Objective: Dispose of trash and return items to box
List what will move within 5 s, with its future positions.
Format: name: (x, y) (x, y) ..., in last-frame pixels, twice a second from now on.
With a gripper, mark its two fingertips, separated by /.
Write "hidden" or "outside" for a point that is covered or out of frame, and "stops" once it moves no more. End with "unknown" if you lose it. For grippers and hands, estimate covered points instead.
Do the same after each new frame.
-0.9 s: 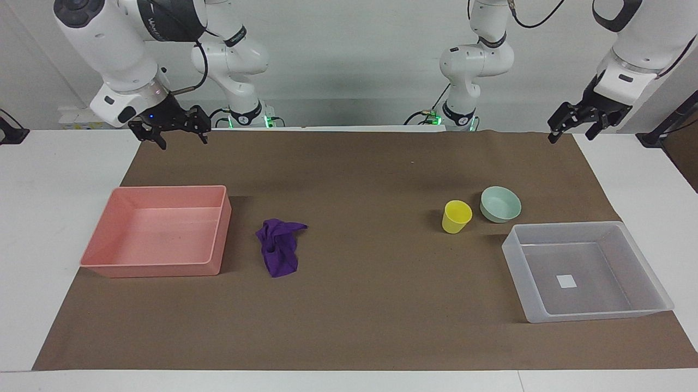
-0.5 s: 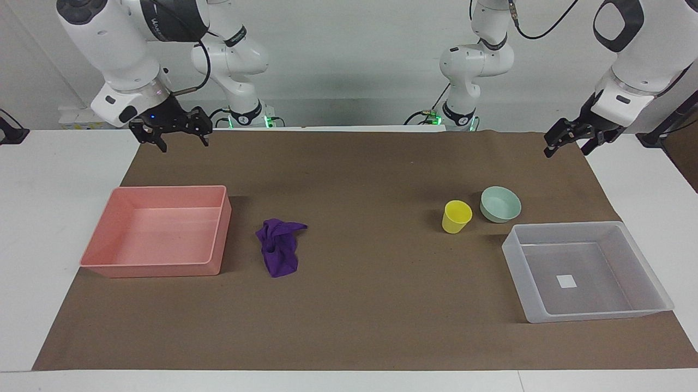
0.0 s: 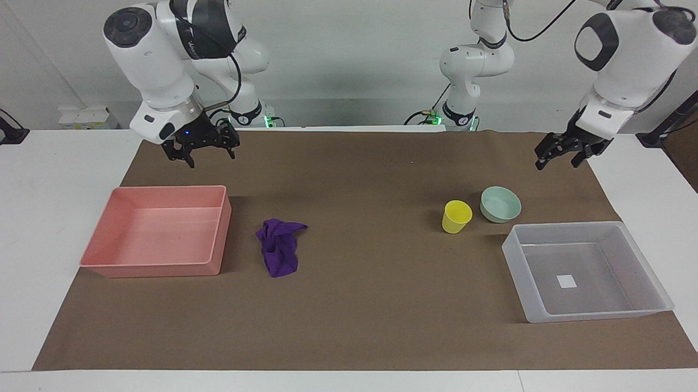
purple cloth: (280, 246) (280, 246) (280, 247) (280, 246) (272, 233) (221, 211) (182, 216) (178, 229) (187, 231) stops
pale green bowl: (501, 204) (500, 204) (495, 203) (513, 188) (564, 205) (563, 278) stops
yellow cup: (457, 216) (457, 216) (457, 216) (457, 216) (457, 216) (457, 216) (457, 216) (457, 216) (457, 216) (459, 217) (498, 220)
robot's left gripper: (541, 168)/(573, 165) (501, 192)/(526, 189) (505, 203)/(508, 203) (527, 188)/(528, 188) (580, 201)/(581, 201) (578, 273)/(579, 273) (577, 259)/(599, 252) (479, 209)/(507, 199) (457, 205)/(480, 197) (468, 208)/(469, 208) (501, 206)/(501, 206)
robot's right gripper: (195, 165)/(232, 157) (249, 211)/(282, 203) (264, 243)/(293, 237) (274, 243)/(279, 241) (266, 226)/(268, 225) (213, 200)/(215, 199) (164, 196)/(167, 196) (174, 221)/(177, 220) (166, 222)/(189, 218) (166, 201)/(202, 194) (168, 166)/(206, 160)

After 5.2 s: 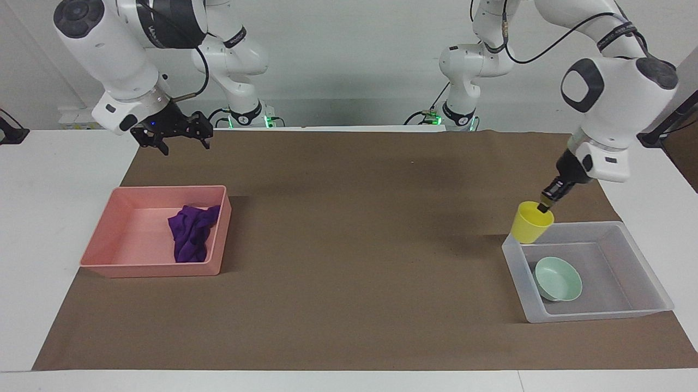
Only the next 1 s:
yellow cup: (531, 222) (562, 262) (563, 271)
robot's left gripper: (544, 210)/(545, 209) (571, 249)/(571, 248) (571, 245)/(581, 234)
robot's right gripper: (169, 152)/(207, 147) (181, 145)/(219, 138) (178, 145)/(215, 139)

